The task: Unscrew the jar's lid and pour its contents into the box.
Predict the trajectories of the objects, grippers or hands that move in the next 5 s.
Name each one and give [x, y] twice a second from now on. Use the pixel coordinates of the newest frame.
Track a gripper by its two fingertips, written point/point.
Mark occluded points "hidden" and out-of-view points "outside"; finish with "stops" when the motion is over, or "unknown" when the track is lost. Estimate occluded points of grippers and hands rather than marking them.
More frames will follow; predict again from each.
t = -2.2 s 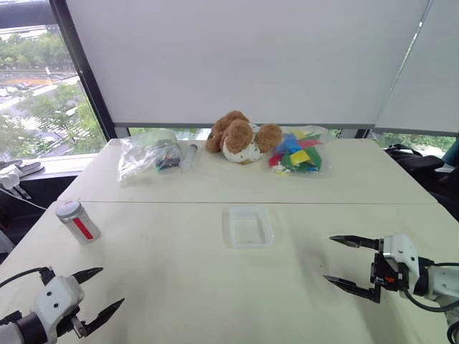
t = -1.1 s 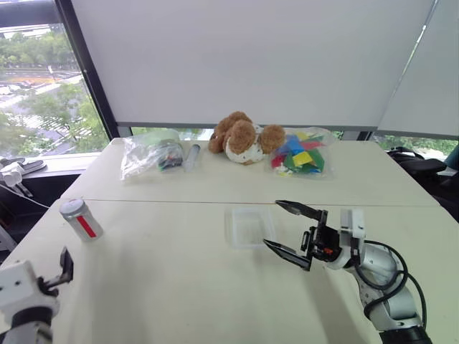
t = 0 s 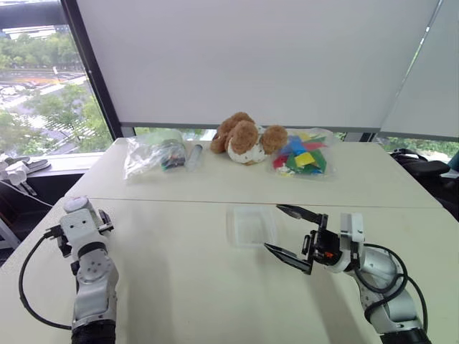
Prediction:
silver jar with red stripe: [85, 220] [85, 219] [104, 206] [155, 210] [208, 238] [217, 241] [226, 246] [231, 247] [222, 236] [224, 238] [224, 241]
grey lid with red mark: [75, 205] [75, 205] [93, 191] [147, 193] [207, 218] [216, 222] [226, 227] [230, 227] [220, 217] [223, 218] [223, 222]
left gripper: [65, 218]/[100, 209] [67, 216]/[99, 207] [92, 200]/[119, 197] [153, 200]/[172, 209] [213, 223]/[224, 244] [222, 225]/[233, 248] [233, 229]/[243, 257] [239, 229]/[249, 259] [228, 220]/[240, 243] [230, 222]/[241, 245] [230, 225]/[241, 249]
right gripper: [276, 206]/[264, 244] [275, 205]/[263, 243] [275, 200]/[263, 237] [254, 195]/[243, 231] [218, 197]/[207, 232] [207, 202]/[198, 232] [209, 213]/[212, 241] [220, 209]/[230, 243] [220, 189]/[218, 226] [215, 193]/[213, 229] [220, 196]/[220, 231]

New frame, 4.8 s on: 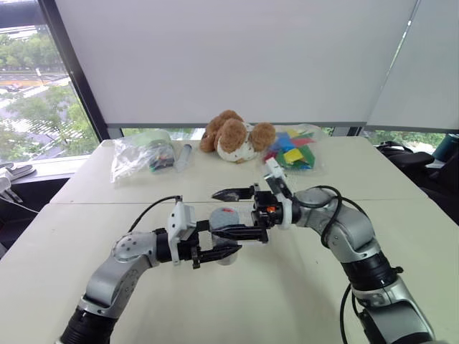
silver jar with red stripe: [225, 239] [222, 244] [222, 244] [223, 244] [222, 244] [222, 245] [222, 246] [223, 245] [207, 230] [210, 211] [224, 186]
grey lid with red mark: [224, 219] [222, 226] [222, 226] [222, 226] [222, 226] [222, 227] [222, 228] [224, 199] [321, 227] [337, 247] [339, 248]
left gripper: [231, 223]/[242, 247] [229, 228]/[239, 253] [229, 228]/[240, 253] [229, 228]/[240, 253] [229, 229]/[239, 252] [229, 229]/[240, 253] [229, 230]/[240, 254] [229, 230]/[240, 255] [214, 217]/[225, 237] [217, 200]/[226, 217] [229, 171]/[234, 193]
right gripper: [212, 196]/[210, 231] [233, 196]/[236, 230] [201, 204]/[201, 242] [207, 205]/[207, 242] [214, 207]/[215, 243] [215, 208]/[216, 243] [210, 209]/[212, 243] [213, 188]/[217, 209] [318, 215]/[309, 229] [341, 234]/[323, 249] [318, 214]/[304, 242]

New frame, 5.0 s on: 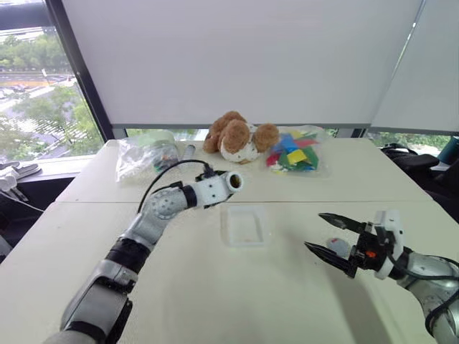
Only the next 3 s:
silver jar with red stripe: [224, 186] [234, 189] [232, 190] [190, 182] [142, 192] [117, 209] [92, 225]
left gripper: [229, 171]/[234, 193] [241, 182]/[247, 192] [237, 186]/[247, 192] [186, 170]/[204, 184] [130, 187]/[158, 189] [103, 208]/[134, 206] [77, 229]/[110, 222]
right gripper: [318, 214]/[304, 242] [313, 217]/[297, 243] [304, 215]/[289, 242] [292, 210]/[281, 241] [283, 211]/[274, 246] [282, 215]/[274, 252] [281, 219]/[273, 258]

